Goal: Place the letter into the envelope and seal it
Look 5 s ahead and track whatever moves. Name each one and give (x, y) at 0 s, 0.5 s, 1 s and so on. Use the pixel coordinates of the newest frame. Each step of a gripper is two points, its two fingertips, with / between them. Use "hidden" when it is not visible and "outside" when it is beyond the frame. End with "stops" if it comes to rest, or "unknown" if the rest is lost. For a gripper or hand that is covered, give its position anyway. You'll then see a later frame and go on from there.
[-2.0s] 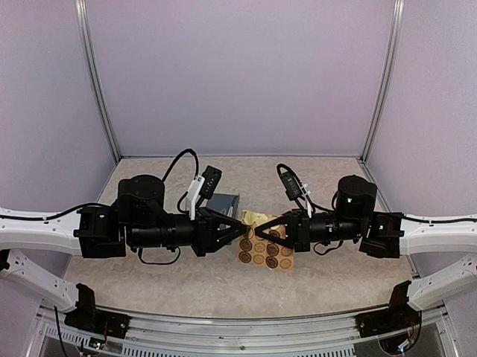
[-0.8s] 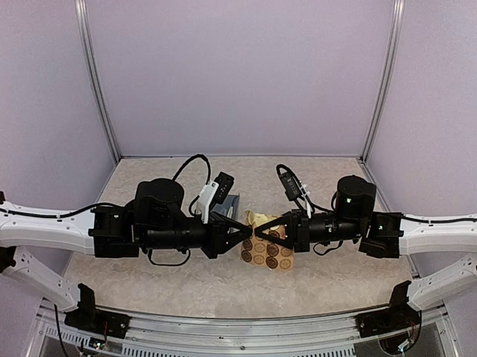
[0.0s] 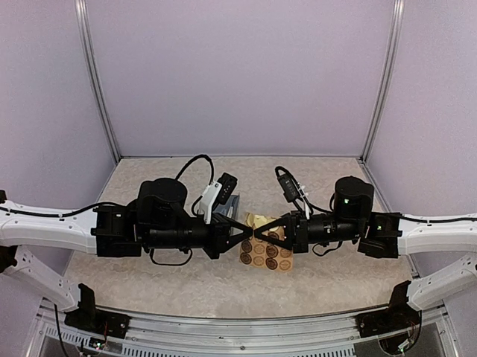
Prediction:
yellow-backed sticker sheet: (268, 242) (272, 243) (275, 244) (274, 245) (273, 246) (273, 246) (274, 246) (275, 245) (276, 243) (301, 242) (325, 238)
round orange seal sticker: (249, 234) (253, 234) (256, 235) (254, 236) (253, 238) (254, 238) (256, 238) (253, 235) (243, 231) (210, 201) (175, 172)
robot's left gripper: (252, 232)/(252, 232) (242, 226)/(243, 227) (246, 232)/(252, 236) (252, 234)/(258, 237) (252, 235)/(258, 238) (253, 236)/(257, 238) (256, 239)/(256, 239) (248, 235)/(248, 235) (239, 232)/(239, 232) (211, 206)/(211, 206) (171, 172)/(171, 172)
robot's right gripper: (255, 233)/(255, 233) (263, 233)/(263, 233) (263, 234)/(263, 234) (261, 237)/(261, 237) (260, 238)/(260, 238) (260, 239)/(260, 239) (260, 238)/(260, 238) (260, 236)/(261, 236) (264, 234)/(264, 234) (294, 231)/(294, 231) (306, 228)/(325, 229)

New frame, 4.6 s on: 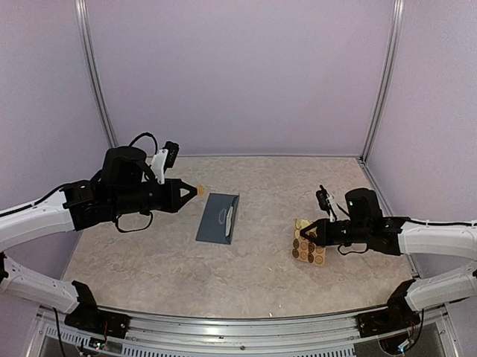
gray-blue envelope: (218, 218) (218, 218) (218, 218) (218, 218) (218, 218) (218, 218) (218, 218) (221, 221) (237, 240) (247, 249) (247, 249)
yellow-backed sticker sheet: (310, 242) (328, 235) (329, 225) (308, 233) (299, 259) (289, 285) stops
round orange seal sticker: (200, 190) (170, 170) (163, 171) (191, 187) (179, 179) (167, 171) (146, 172) (146, 175) (160, 184) (202, 211) (214, 214)
folded white letter: (223, 219) (223, 219) (223, 219) (223, 219) (223, 219) (223, 219) (223, 219) (226, 222) (242, 240) (250, 250) (250, 250)
robot's left gripper: (196, 192)/(196, 192) (162, 166)/(162, 166) (154, 168)/(154, 168) (198, 200)/(199, 200) (226, 218)/(226, 218) (163, 172)/(163, 172) (142, 175)/(142, 174) (141, 175)/(141, 175) (158, 187)/(158, 187) (202, 216)/(202, 216) (211, 217)/(211, 217)
robot's right gripper: (301, 232)/(301, 232) (308, 219)/(330, 219) (303, 213)/(321, 208) (301, 223)/(300, 218) (293, 222)/(297, 218) (255, 241)/(276, 239) (226, 226)/(244, 225) (233, 220)/(234, 220) (261, 238)/(261, 238) (268, 245)/(283, 242) (277, 244)/(284, 244)

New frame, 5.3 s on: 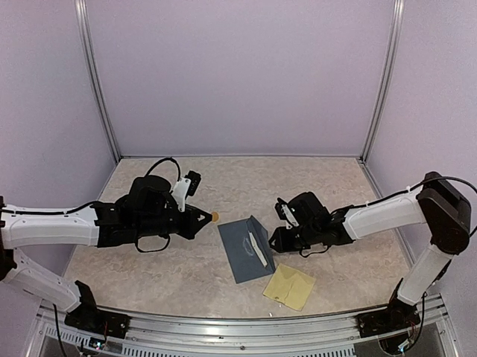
round orange seal sticker: (215, 217) (216, 221) (222, 230) (232, 237) hidden hidden hidden hidden hidden hidden hidden
robot's left gripper: (210, 217)/(211, 217) (211, 222)/(211, 222) (217, 228)/(217, 228) (232, 239)/(232, 239) (234, 242)/(234, 242) (235, 245)/(235, 245) (235, 246)/(235, 246) (232, 240)/(232, 240) (236, 245)/(236, 245) (232, 244)/(232, 244) (231, 240)/(231, 240)
robot's right gripper: (269, 244)/(275, 244) (258, 242)/(261, 241) (250, 252)/(251, 251) stops

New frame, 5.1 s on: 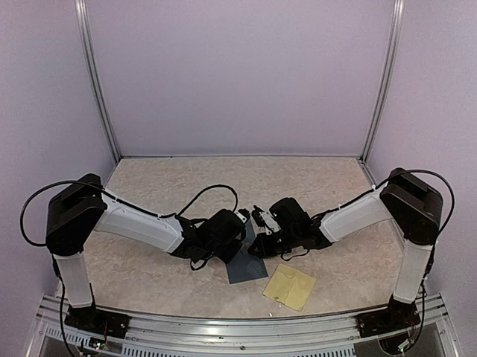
robot's left gripper: (231, 241)/(231, 241) (234, 246)/(234, 246) (235, 248)/(235, 248) (236, 250)/(236, 250) (236, 249)/(240, 253) (230, 247)/(242, 259) (223, 232)/(235, 239) (220, 236)/(231, 239) (213, 237)/(224, 239) (212, 237)/(224, 239) (221, 242)/(231, 244)
robot's right gripper: (249, 252)/(250, 252) (249, 252)/(250, 252) (249, 252)/(250, 252) (249, 252)/(250, 252) (249, 253)/(250, 252) (249, 253)/(250, 253) (249, 252)/(253, 252) (244, 239)/(245, 239) (240, 246)/(241, 246) stops

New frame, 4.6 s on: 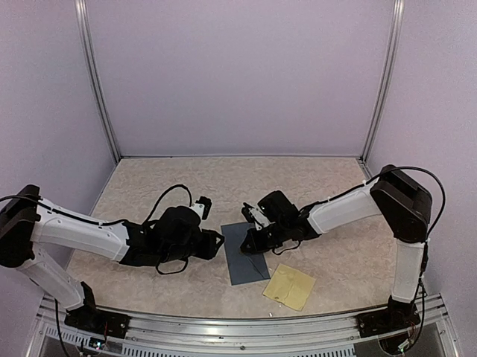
robot's left gripper: (212, 237)/(223, 239) (223, 243)/(233, 245) (222, 239)/(232, 241) (220, 238)/(230, 240) (216, 237)/(227, 239) (214, 239)/(225, 241) (228, 233)/(235, 233) (232, 240)/(233, 240) stops

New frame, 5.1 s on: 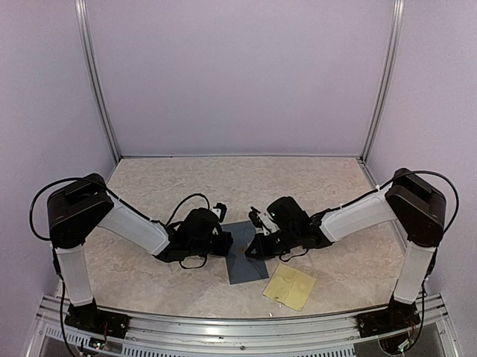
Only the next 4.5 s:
round orange seal sticker: (241, 250) (241, 250) hidden (241, 250) hidden hidden hidden (247, 245) (250, 246) (251, 247)
robot's left gripper: (231, 241)/(231, 241) (231, 241)/(231, 241) (231, 241)/(231, 241) (231, 241)/(231, 241) (231, 241)/(231, 241) (231, 241)/(231, 241) (231, 240)/(231, 240) (228, 241)/(228, 241) (223, 242)/(225, 242) (188, 200)/(213, 198)
robot's right gripper: (246, 253)/(247, 253) (236, 250)/(236, 250) (239, 253)/(239, 253) (244, 256)/(244, 256) (239, 249)/(240, 249) (237, 251)/(238, 251) (242, 249)/(243, 249) (251, 247)/(252, 247) (258, 247)/(262, 248) (266, 219)/(288, 218)

